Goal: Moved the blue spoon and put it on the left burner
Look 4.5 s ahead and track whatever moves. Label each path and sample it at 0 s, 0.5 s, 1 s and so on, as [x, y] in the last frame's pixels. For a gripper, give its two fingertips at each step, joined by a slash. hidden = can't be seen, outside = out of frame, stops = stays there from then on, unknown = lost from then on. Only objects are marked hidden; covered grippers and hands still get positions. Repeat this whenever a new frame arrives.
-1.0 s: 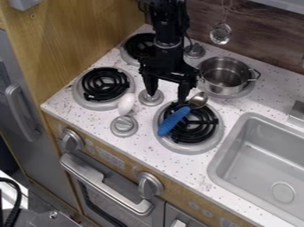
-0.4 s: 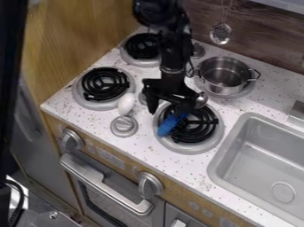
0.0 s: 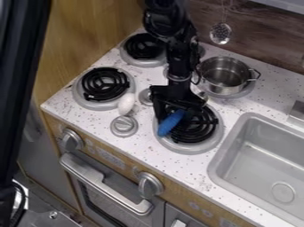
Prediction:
blue-handled spoon: [182, 113] [182, 113] [182, 113] [182, 113] [182, 113] [182, 113] [178, 97] [149, 70] [110, 70] [107, 76]
black robot gripper: [161, 123]/[188, 127] [161, 122]/[187, 125] [162, 115]/[185, 118] [163, 106]/[183, 110] [156, 114]/[180, 121] [158, 123]/[179, 130] [159, 109]/[176, 113] [133, 84]/[147, 87] [95, 81]/[110, 84] [90, 87]/[107, 91]

